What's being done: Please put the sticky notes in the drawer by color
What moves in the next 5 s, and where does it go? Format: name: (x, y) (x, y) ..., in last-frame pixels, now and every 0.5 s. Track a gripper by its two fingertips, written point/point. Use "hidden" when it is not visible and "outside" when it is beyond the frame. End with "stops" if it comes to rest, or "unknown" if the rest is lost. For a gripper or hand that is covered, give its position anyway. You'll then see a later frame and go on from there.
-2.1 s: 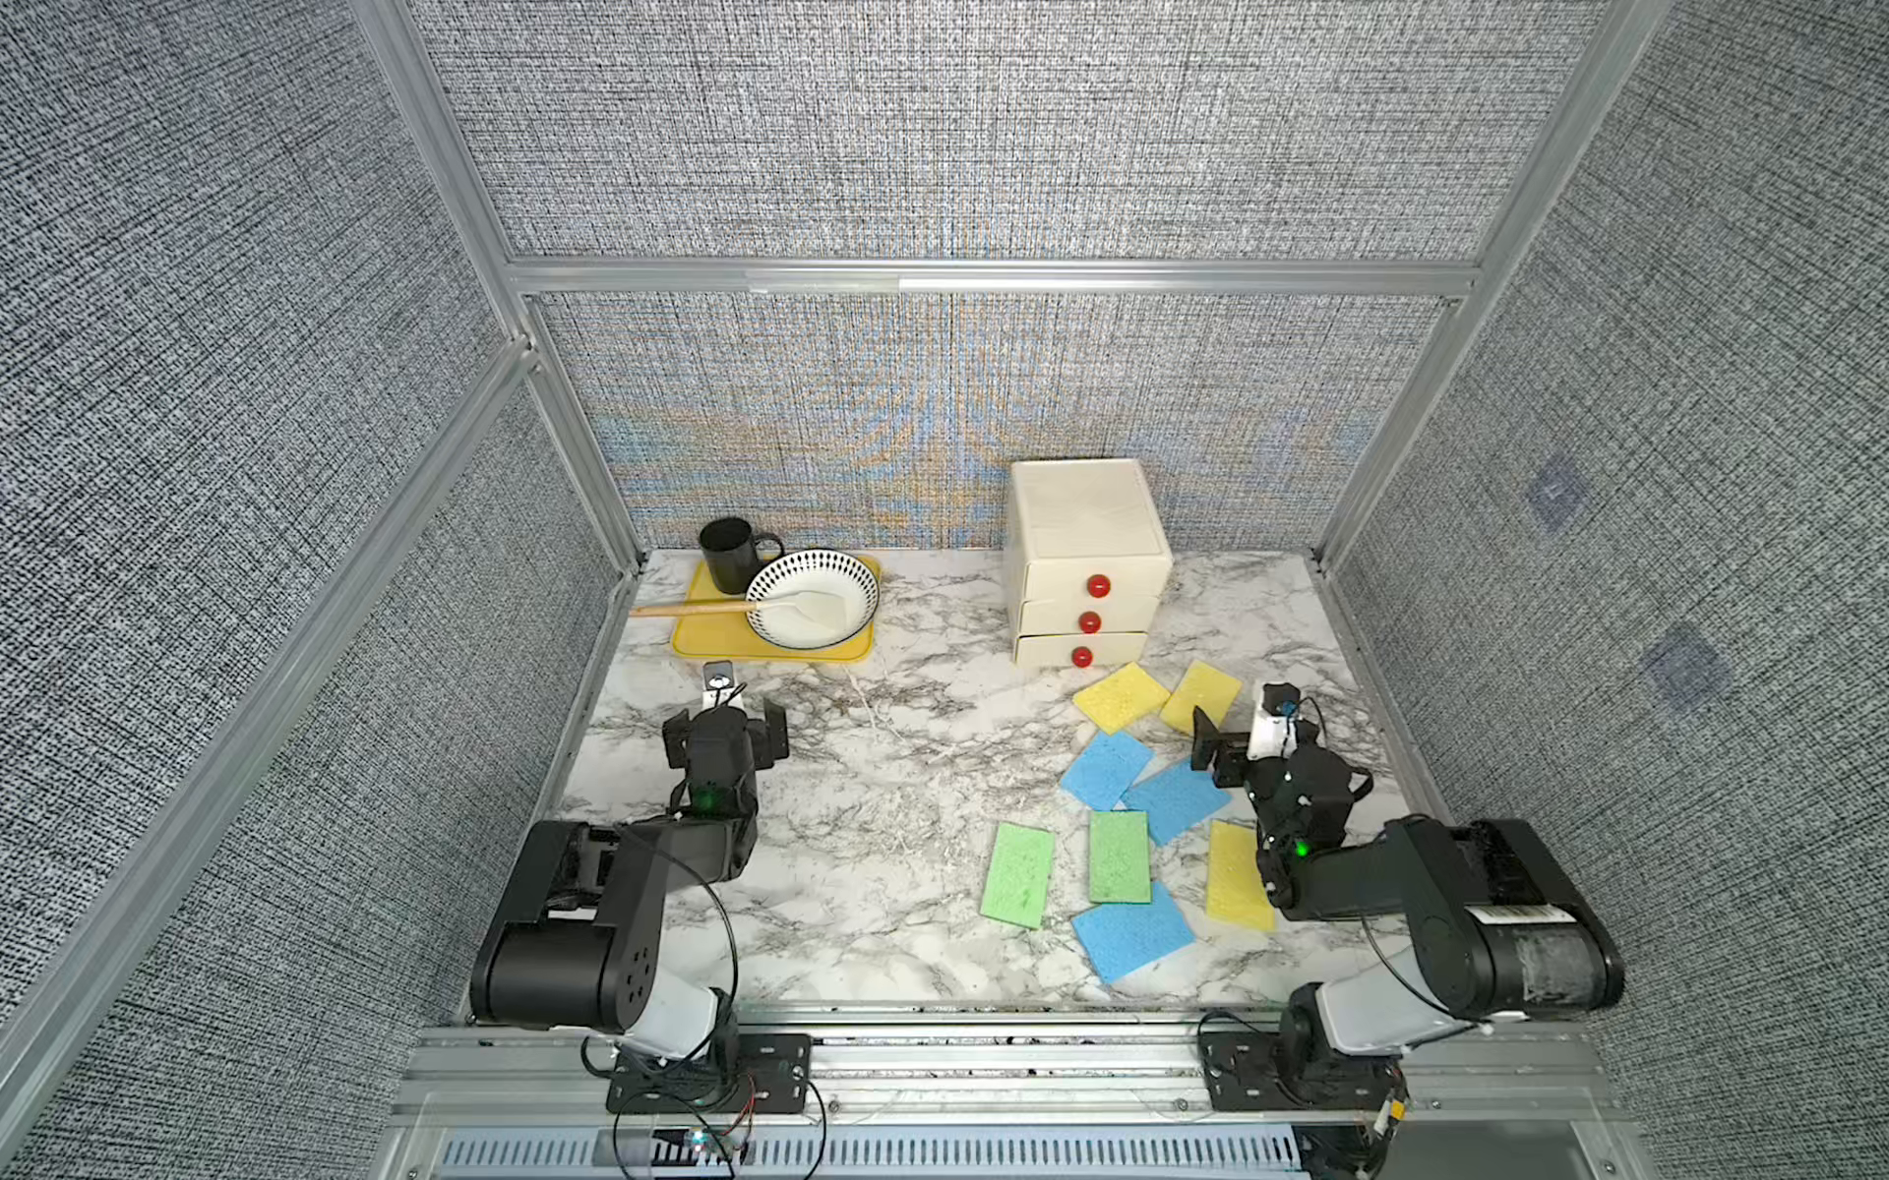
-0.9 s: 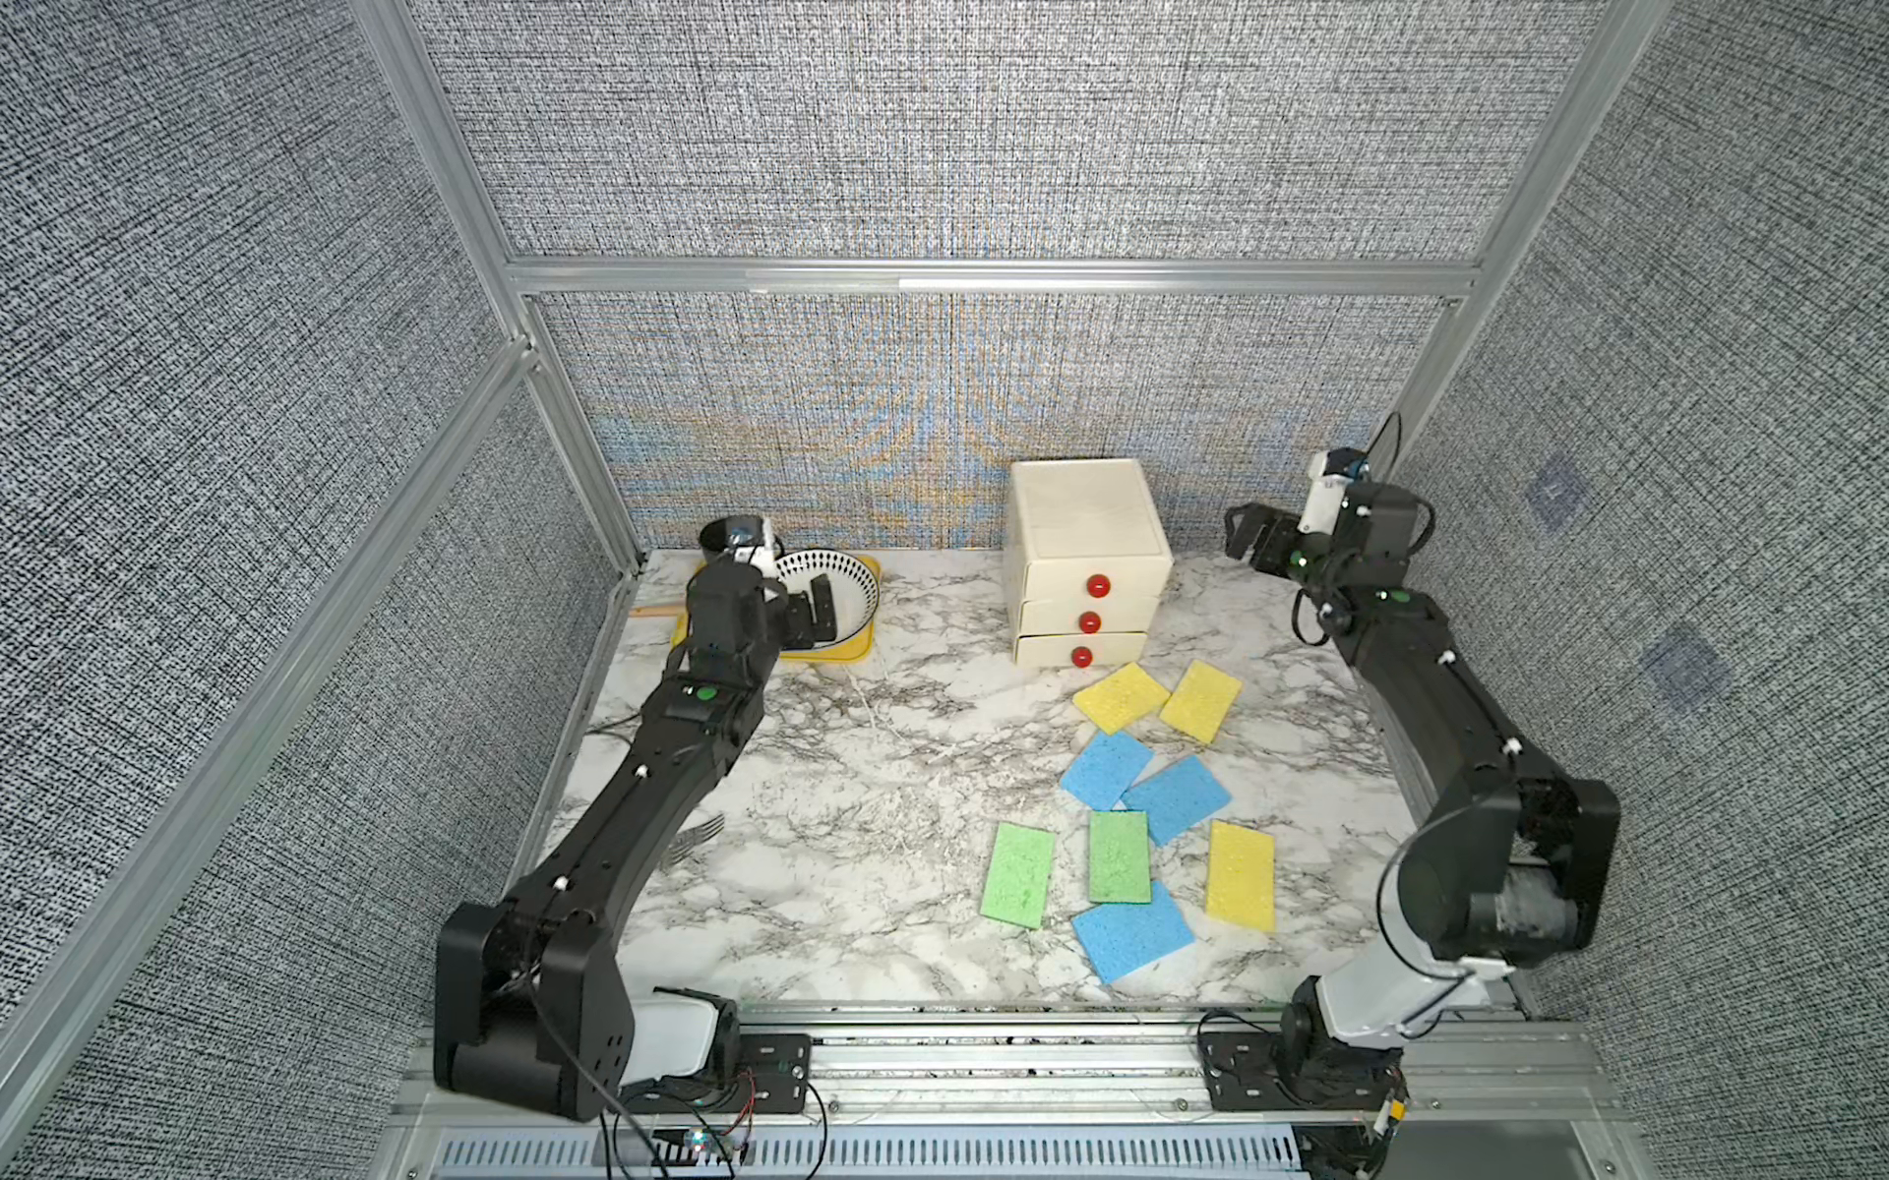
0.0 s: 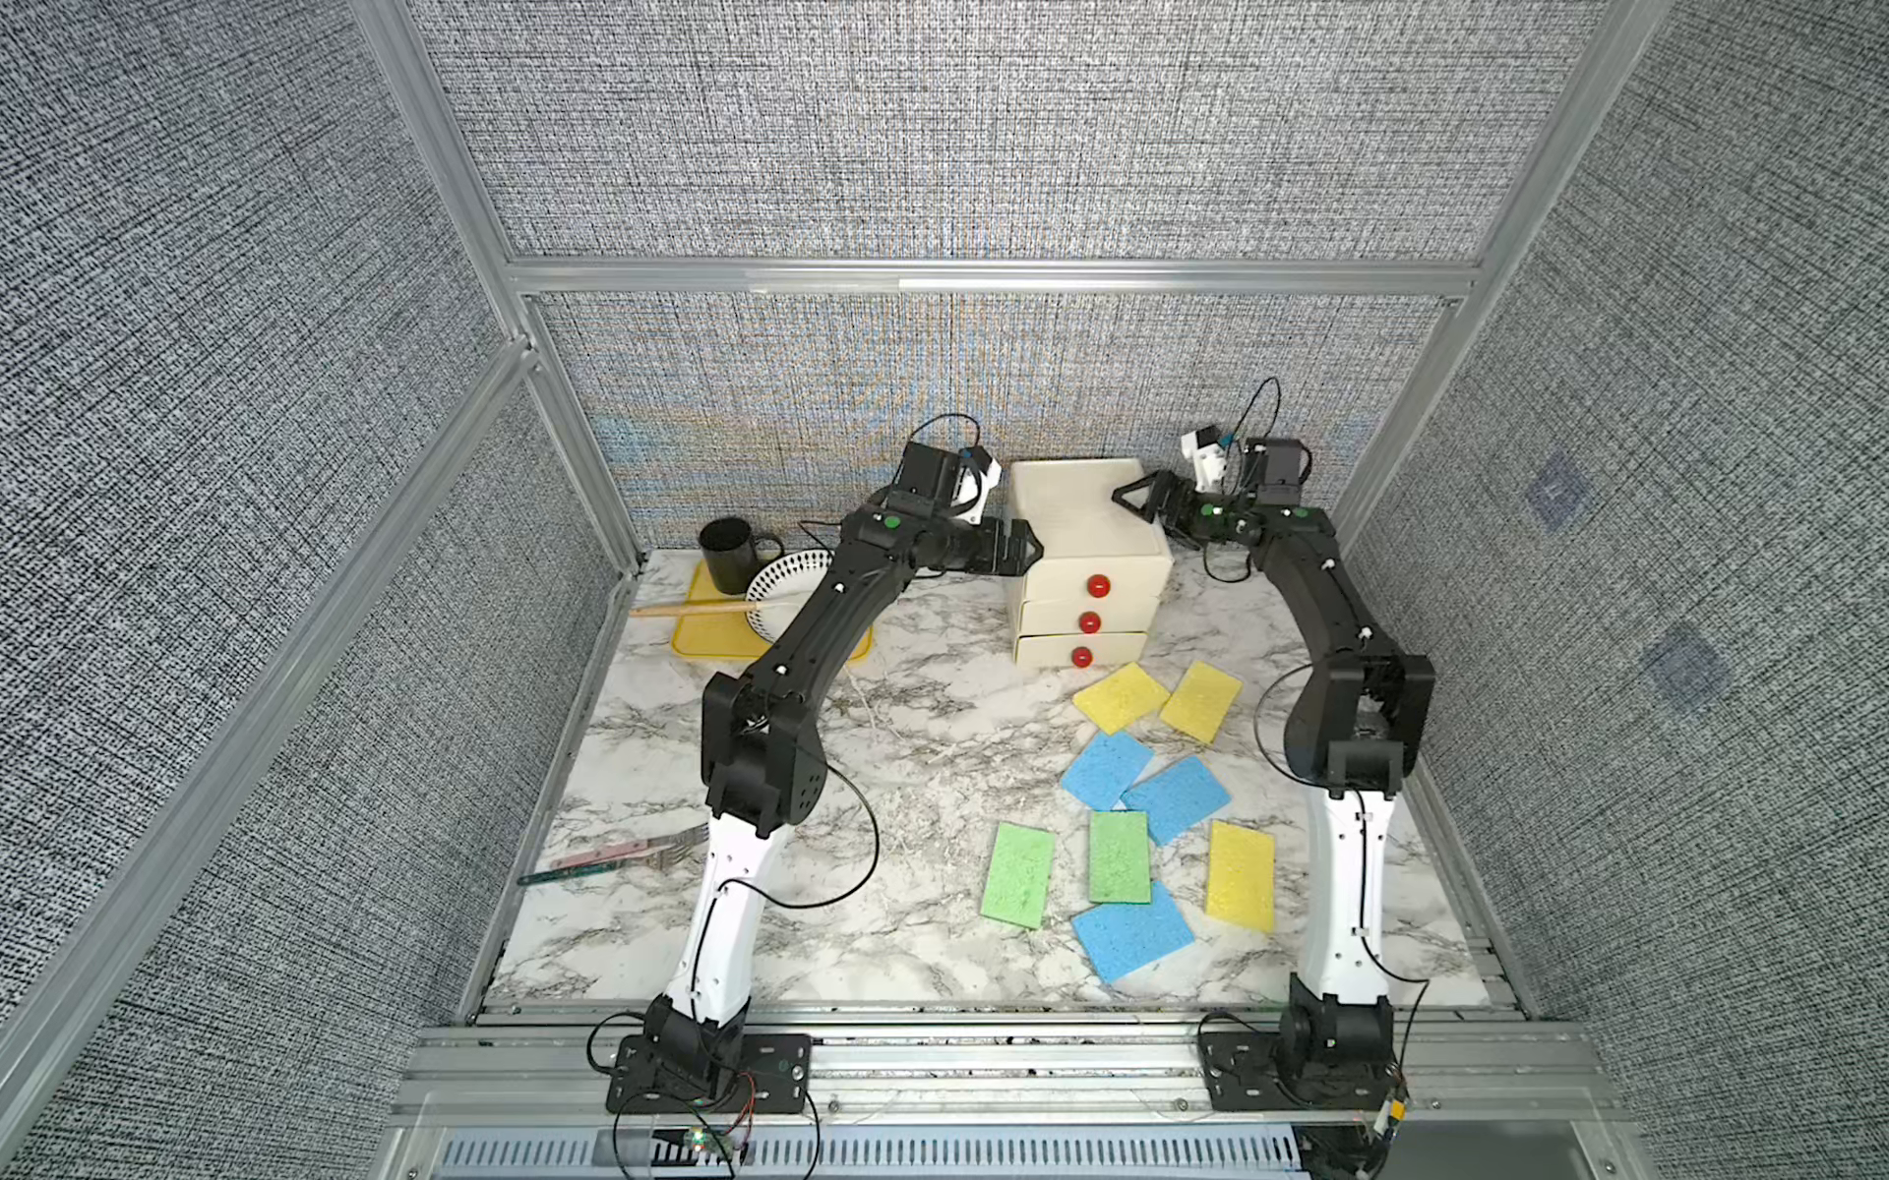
cream drawer cabinet with red knobs: (1086, 560) (1052, 579) (1002, 621) (938, 671) (907, 701) (903, 708) (897, 703) stops
cream drawer with red knob: (1089, 546) (1055, 563) (1006, 605) (944, 658) (913, 687) (909, 693) (904, 684) stops
robot's left gripper: (983, 547)/(1043, 550) (984, 582)/(1044, 584) (949, 644)/(1014, 647) (908, 739)/(979, 750) (890, 729)/(964, 758) (856, 602)/(933, 634) (835, 613)/(907, 631) (837, 659)/(908, 675) (849, 656)/(918, 668) (861, 663)/(930, 687) (863, 655)/(932, 680)
robot's right gripper: (1114, 493)/(1145, 514) (1061, 521)/(1090, 527) (1012, 575)/(1036, 567) (951, 635)/(971, 617) (934, 640)/(970, 626) (1049, 650)/(1088, 655) (992, 696)/(1014, 705) (968, 663)/(991, 672) (976, 718)/(994, 727) (953, 708)/(967, 717) (945, 706)/(955, 713)

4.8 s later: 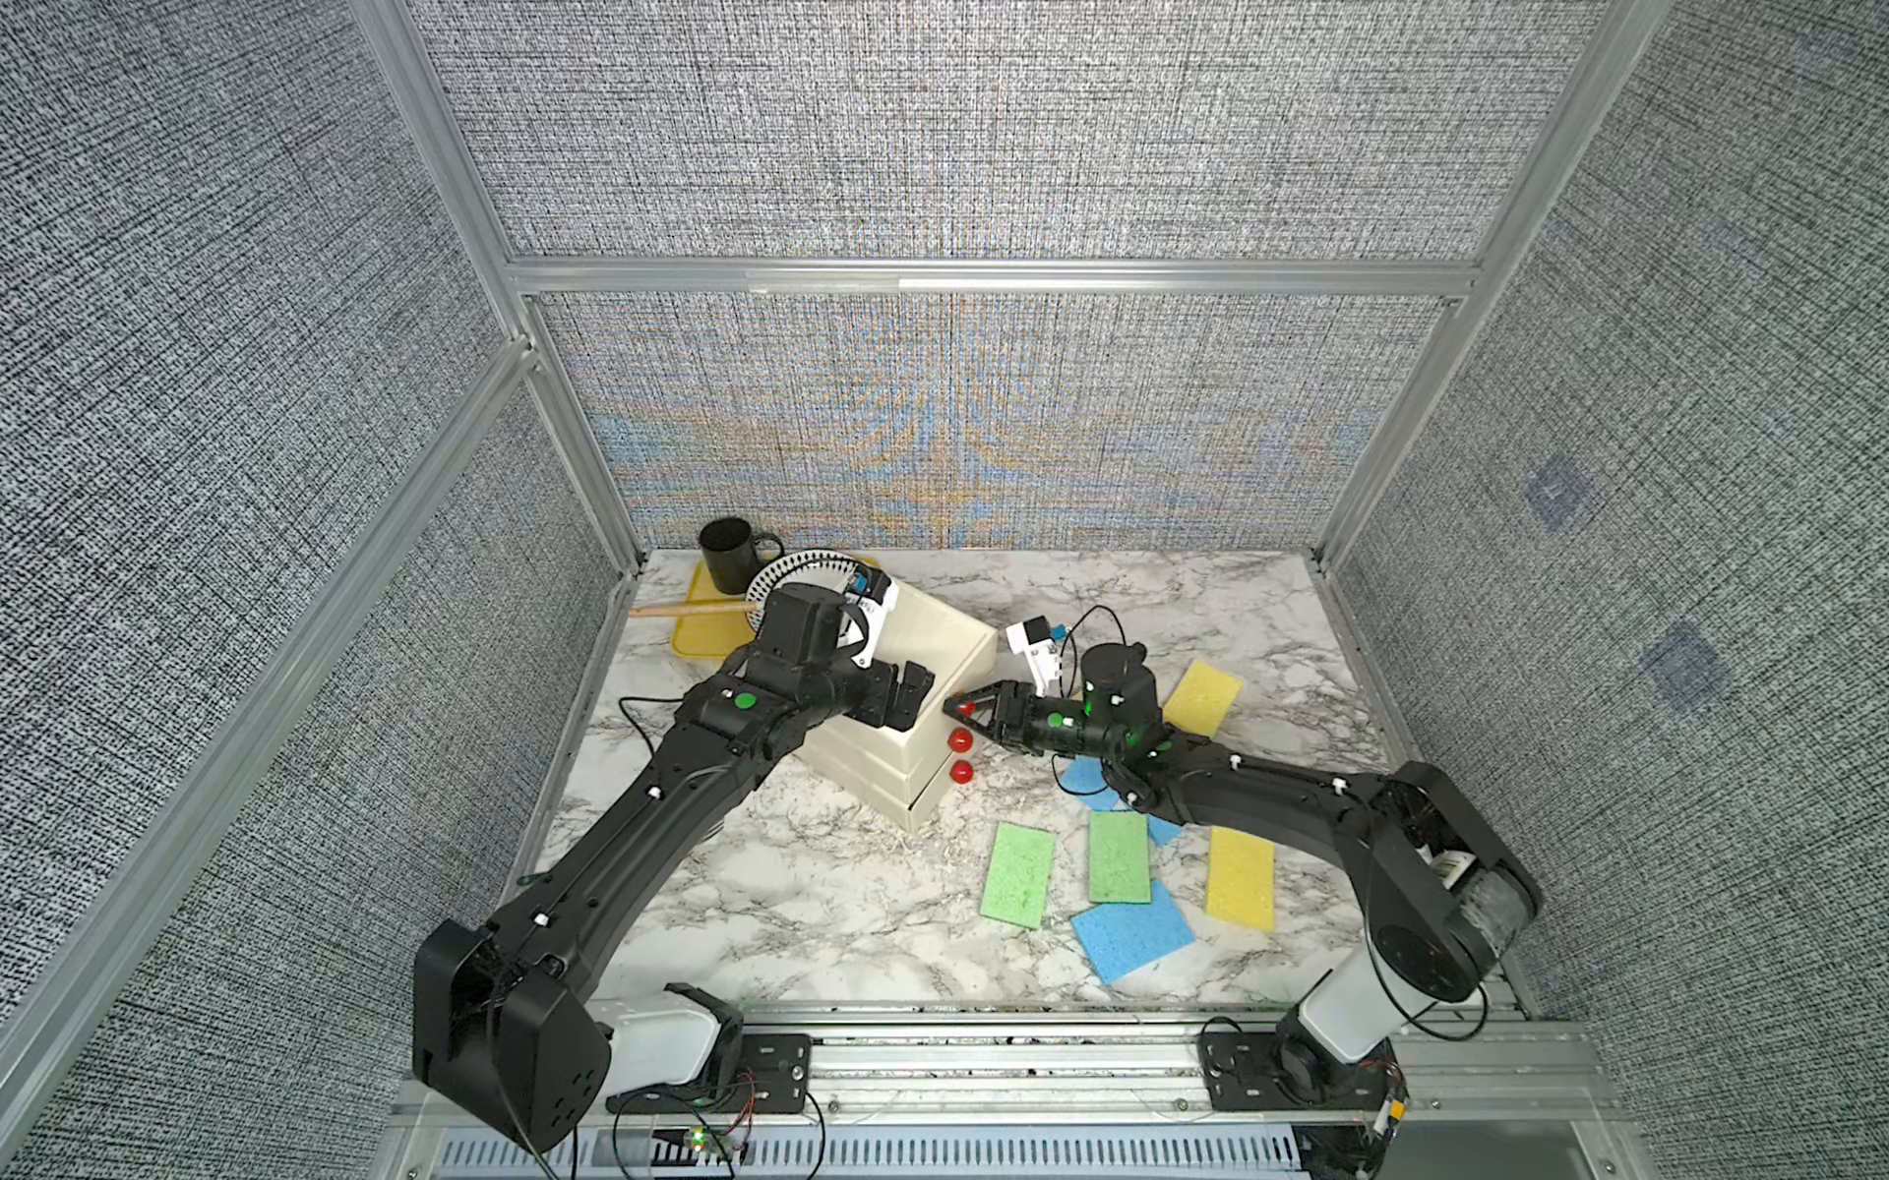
cream drawer with red knob: (897, 673) (898, 673) (903, 676) (930, 691) (950, 702) stops
yellow sticky note: (1201, 699) (1201, 699) (1201, 699) (1201, 699) (1201, 699) (1201, 699) (1201, 699) (1175, 684) (1082, 655) (1011, 699) (984, 712)
robot's left gripper: (863, 656)/(932, 681) (863, 654)/(932, 680) (863, 652)/(932, 678) (860, 650)/(931, 676) (837, 653)/(913, 674) (841, 653)/(916, 675) (847, 656)/(921, 678) (861, 659)/(933, 683) (928, 627)/(994, 654) (976, 659)/(1003, 671) (969, 674)/(972, 674)
robot's right gripper: (945, 705)/(957, 713) (944, 703)/(955, 709) (953, 704)/(963, 708) (992, 730)/(1006, 732) (1089, 687)/(1134, 705) (1211, 693)/(1255, 718) (1195, 725)/(1217, 737) (1207, 707)/(1209, 708) (1082, 698)/(1083, 698) (1017, 733)/(1019, 733) (1049, 708)/(1092, 702)

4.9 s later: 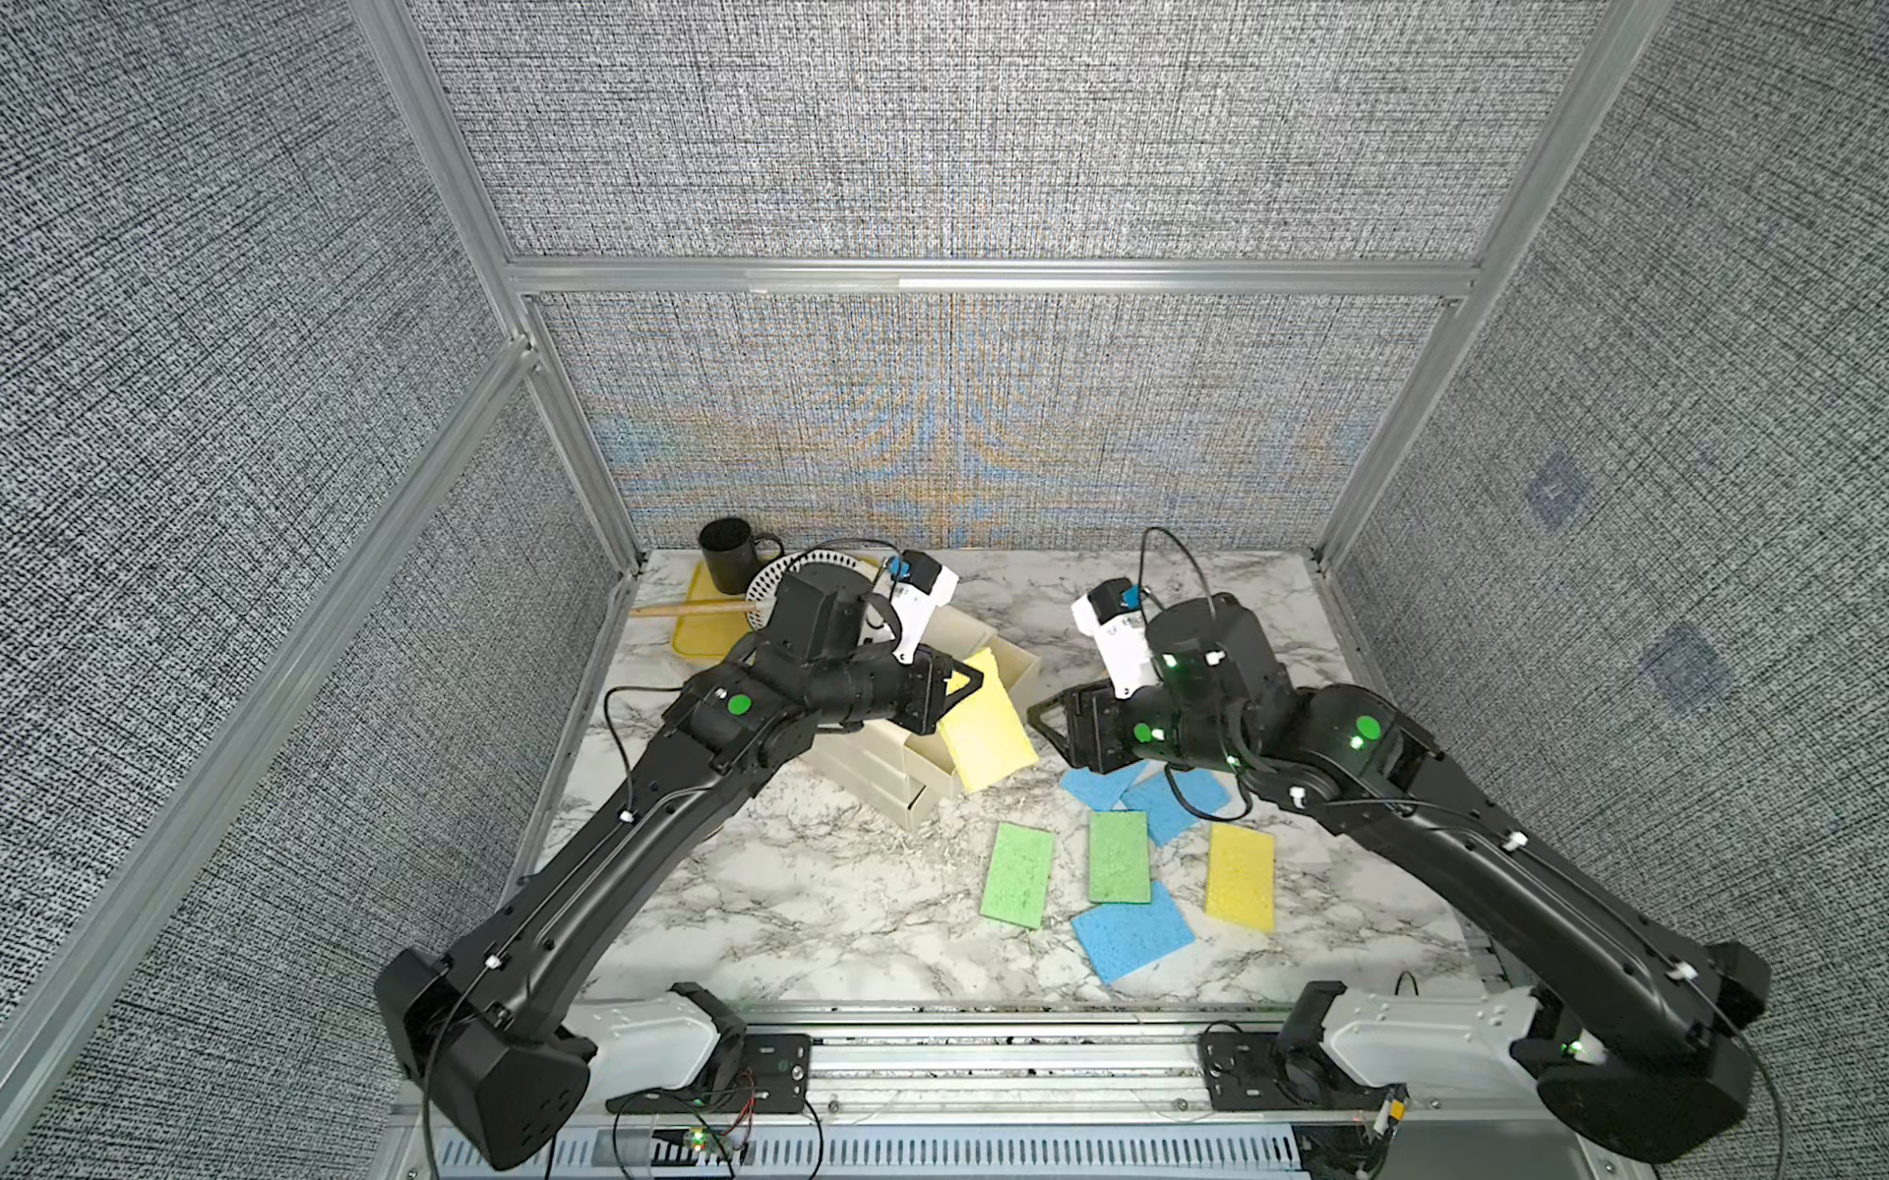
yellow sticky note: (986, 720) (977, 690) (975, 670) (993, 676) (1030, 694) (1018, 676) (1068, 673) (1141, 678) (1168, 691) stops
robot's left gripper: (979, 678)/(982, 680) (937, 646)/(940, 646) (946, 636)/(948, 635) (909, 631)/(969, 623) (840, 654)/(923, 673) (835, 651)/(919, 672) (885, 671)/(949, 689) (947, 682)/(1015, 710) (944, 701)/(1012, 734) (950, 718)/(1014, 752) (963, 725)/(1024, 758)
robot's right gripper: (1029, 715)/(1068, 703) (1004, 720)/(1037, 722) (988, 694)/(1006, 698) (1019, 683)/(1020, 683) (1054, 705)/(1056, 705) (1031, 682)/(1032, 683) (1093, 672)/(1095, 673) (1170, 678)/(1171, 679) (1188, 699)/(1190, 700) stops

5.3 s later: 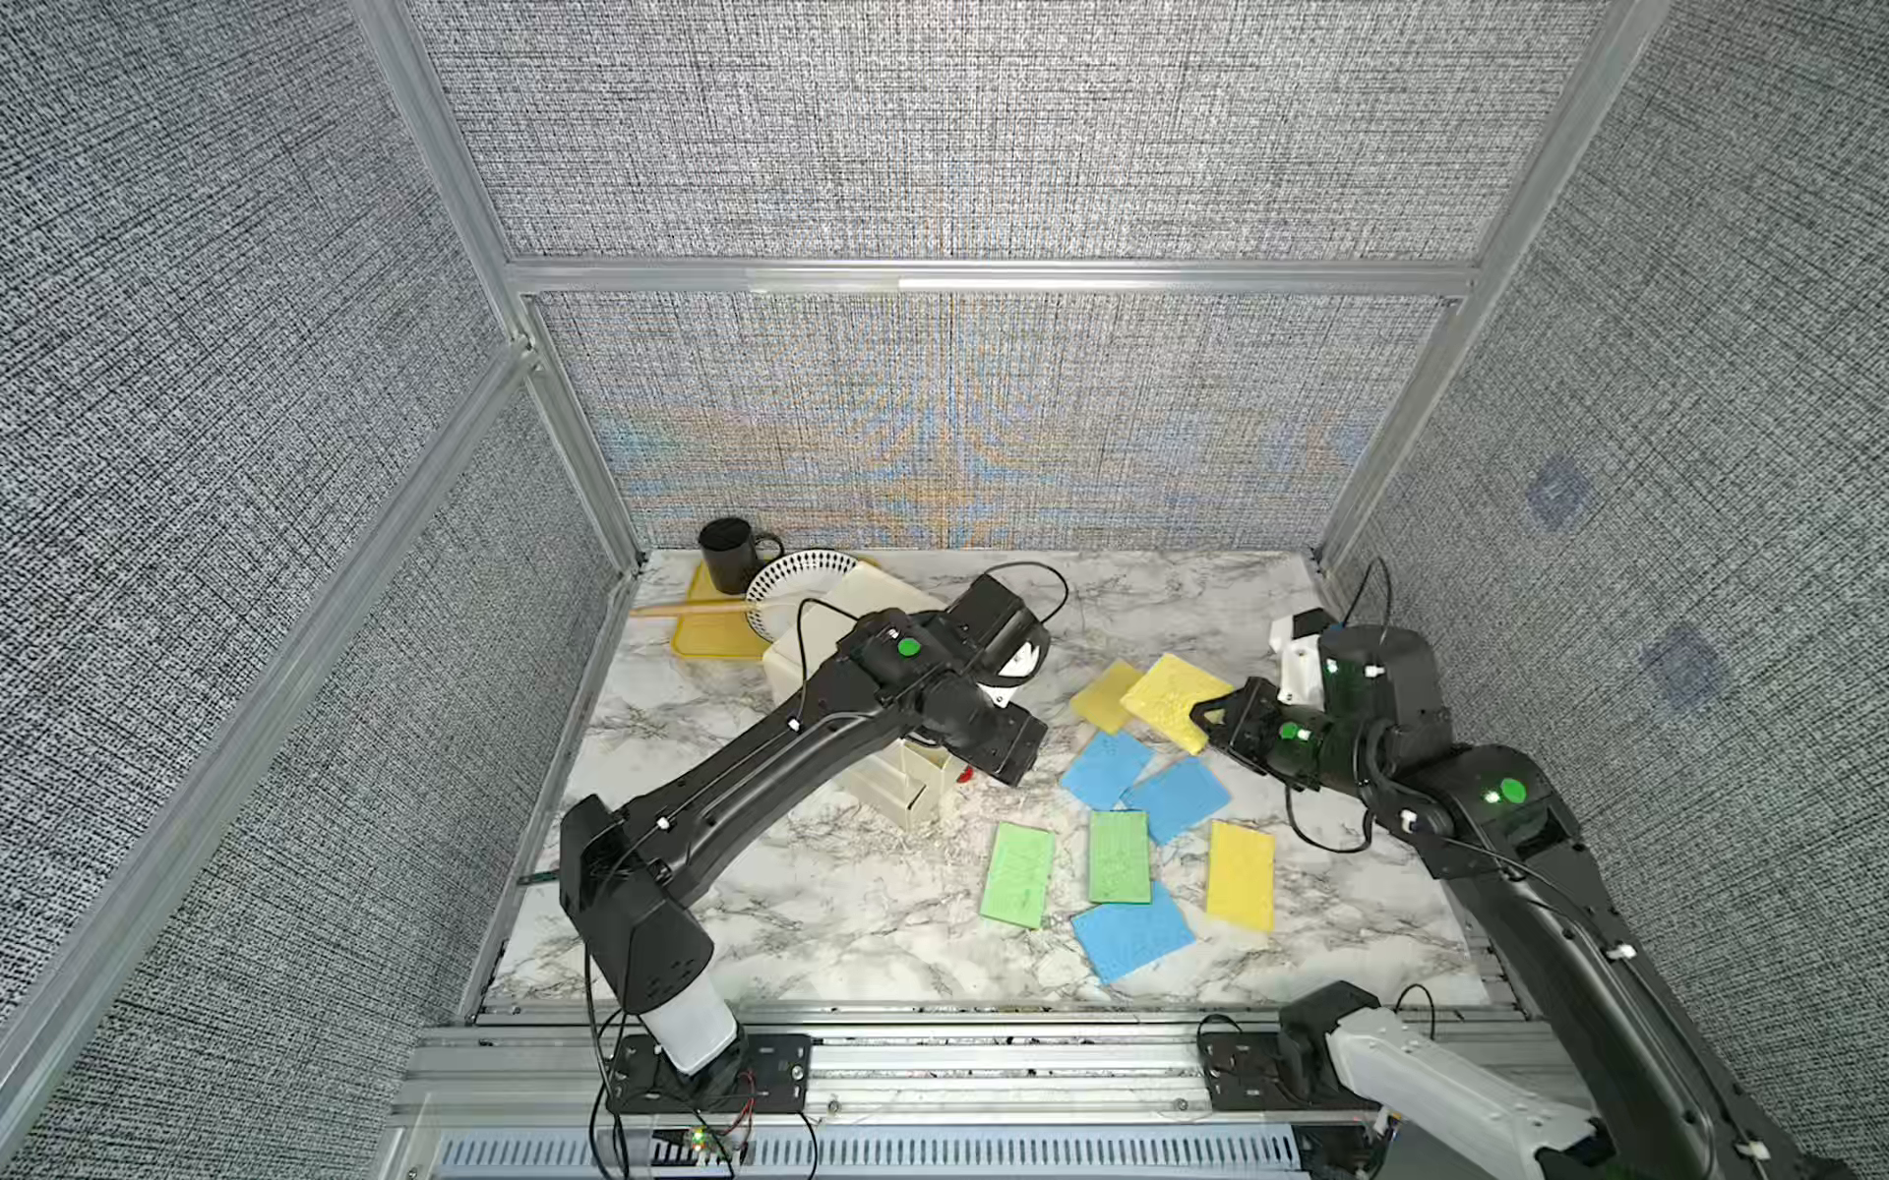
yellow sticky note: (1178, 702) (1181, 693) (1101, 658) (1021, 661) (994, 671) (982, 680) (1004, 686) (999, 688) (986, 689) stops
robot's left gripper: (973, 733)/(1032, 765) (987, 736)/(1045, 767) (866, 652)/(942, 674) (825, 659)/(901, 674) (828, 657)/(902, 674) (845, 656)/(915, 674) stops
robot's right gripper: (1195, 709)/(1196, 711) (1198, 702)/(1200, 703) (1124, 663)/(1126, 664) (1041, 663)/(1042, 664) (1010, 669)/(1012, 670) (992, 677)/(993, 678) (1025, 686)/(1026, 687) (1035, 679)/(1037, 680) (984, 668)/(985, 669) (982, 665)/(1009, 676) (1021, 671)/(1035, 675)

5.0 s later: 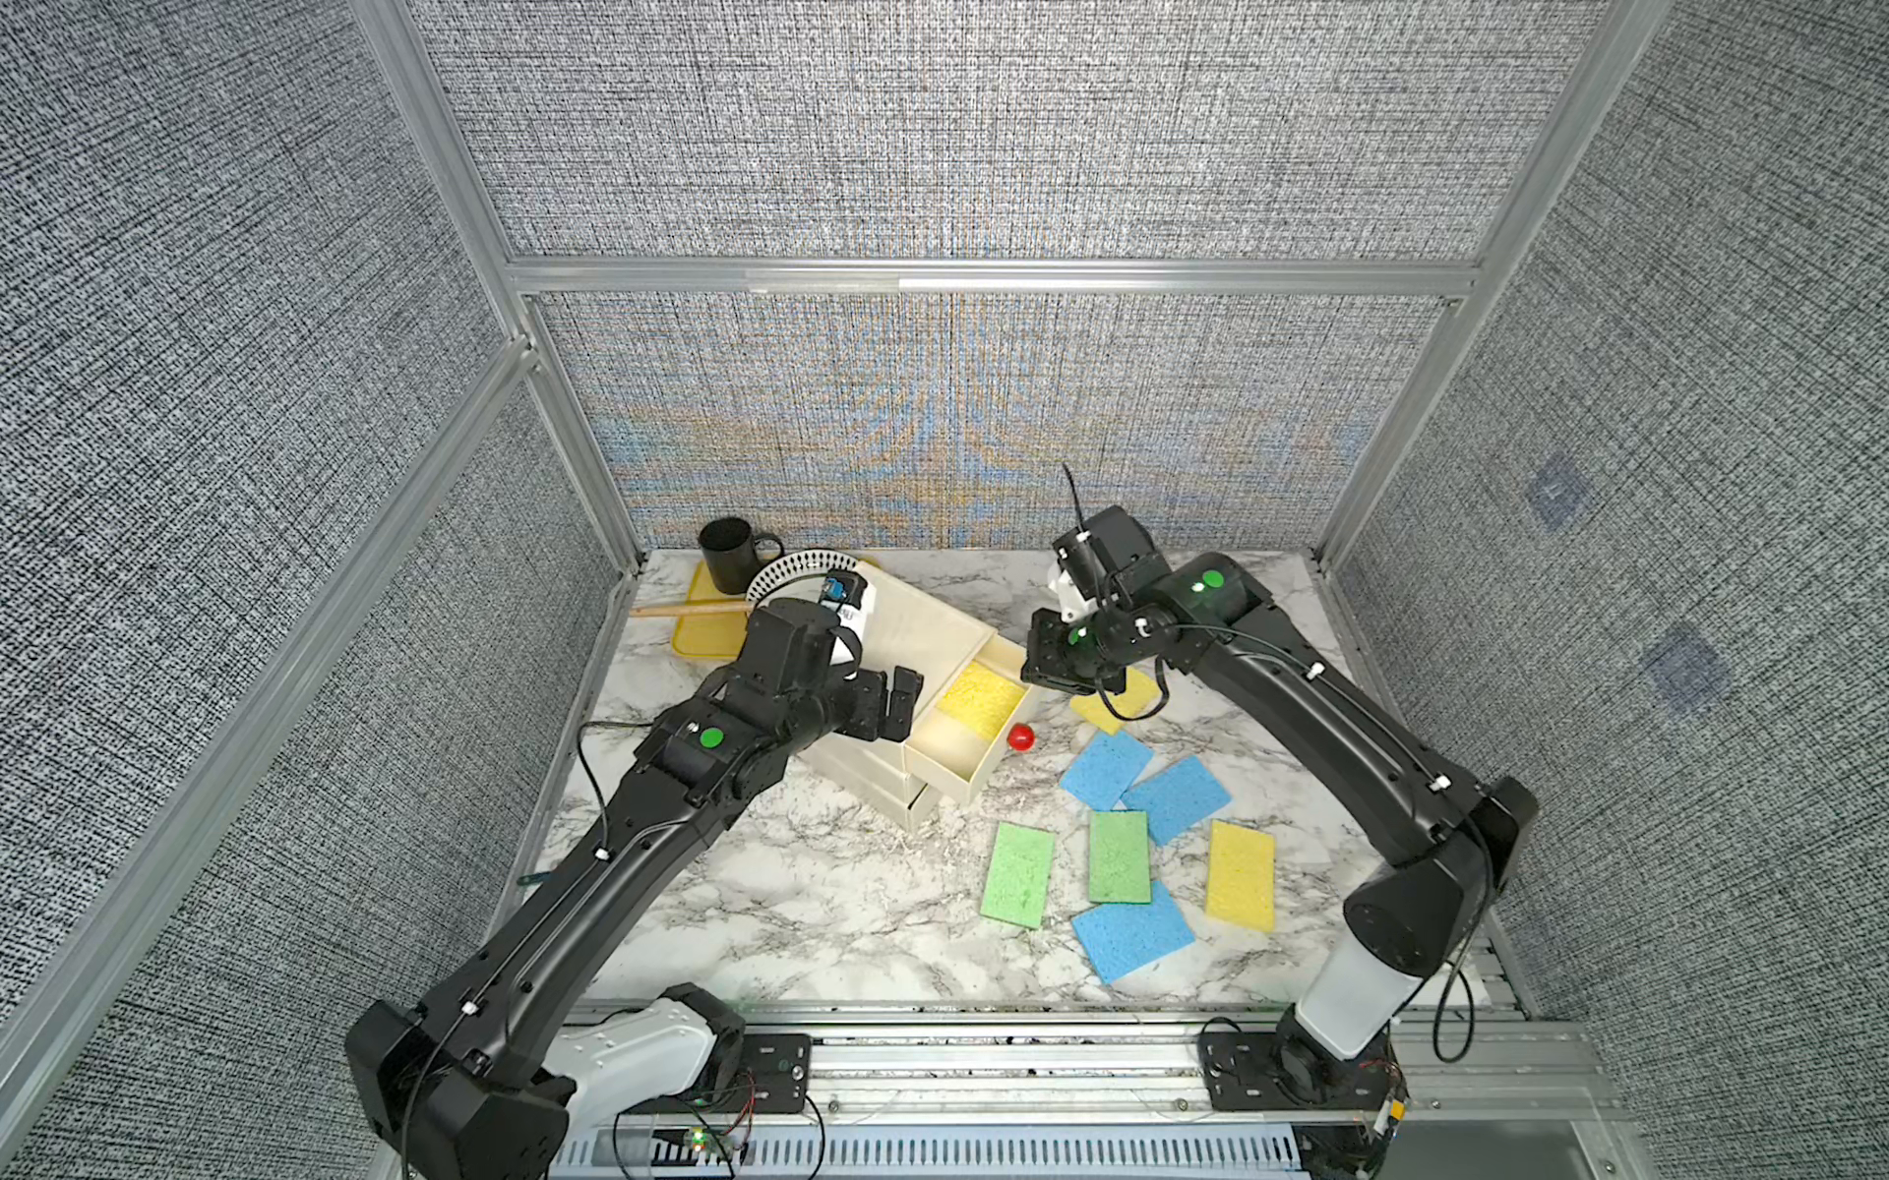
yellow sticky note: (1240, 876) (1240, 876) (1240, 876) (1234, 868) (1225, 856) (1216, 845) (1165, 810) (1092, 765) (1033, 732) (1016, 712) (1014, 685)
robot's left gripper: (839, 662)/(919, 681) (839, 665)/(919, 684) (845, 672)/(923, 691) (853, 676)/(930, 695) (861, 679)/(936, 700) (879, 682)/(954, 708) (888, 708)/(960, 737) (1003, 689)/(1066, 724) (1046, 709)/(1050, 711) (1002, 690)/(1004, 689) (1005, 664)/(1007, 663)
robot's right gripper: (1022, 673)/(1033, 675) (1102, 657)/(1143, 671) (1222, 842)/(1265, 870) (1190, 865)/(1226, 891) (1206, 855)/(1244, 882) (1208, 886)/(1236, 906) (1228, 779)/(1230, 780) (1106, 760)/(1107, 760) (1076, 757)/(1105, 754) (1083, 739)/(1121, 742) (1018, 723)/(1043, 727)

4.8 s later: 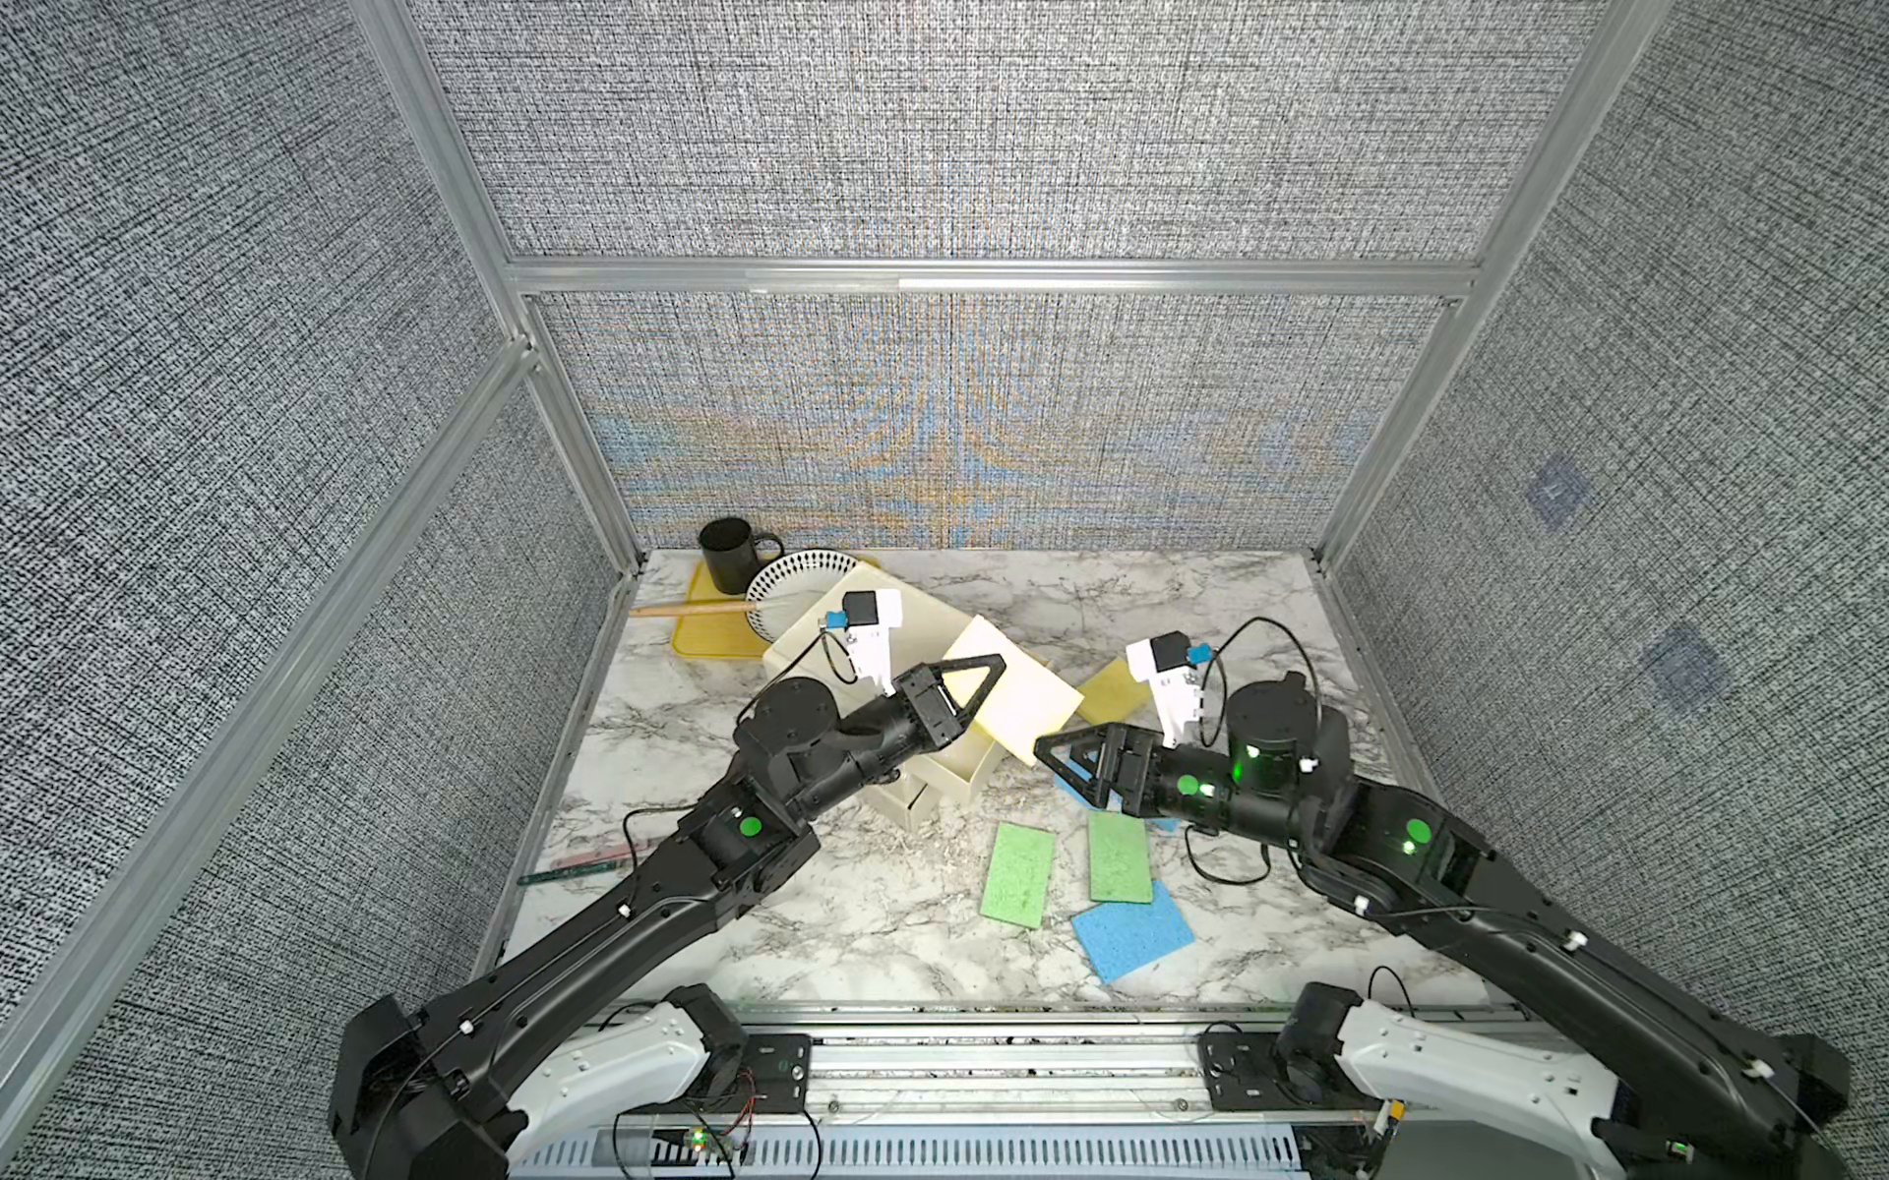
yellow sticky note: (1009, 690) (1018, 678) (1072, 682) (1126, 685) (1161, 686) (1122, 681) (1043, 694) (1028, 687) (1019, 688) (1007, 704) (987, 717)
robot's left gripper: (1001, 663)/(1003, 662) (1008, 659)/(1018, 655) (915, 723)/(983, 731) (975, 758)/(1045, 789) (994, 768)/(1060, 801) (1003, 755)/(1072, 789) (840, 670)/(928, 693) (810, 682)/(898, 701) stops
robot's right gripper: (1037, 746)/(1070, 750) (1023, 702)/(1025, 702) (1122, 684)/(1124, 685) (1168, 699)/(1170, 700) (1178, 705)/(1180, 706) (1176, 699)/(1178, 699) (1053, 706)/(1054, 707) (1018, 702)/(1020, 703) (1026, 699)/(1028, 700) (1035, 700)/(1038, 700) (1000, 728)/(1001, 729)

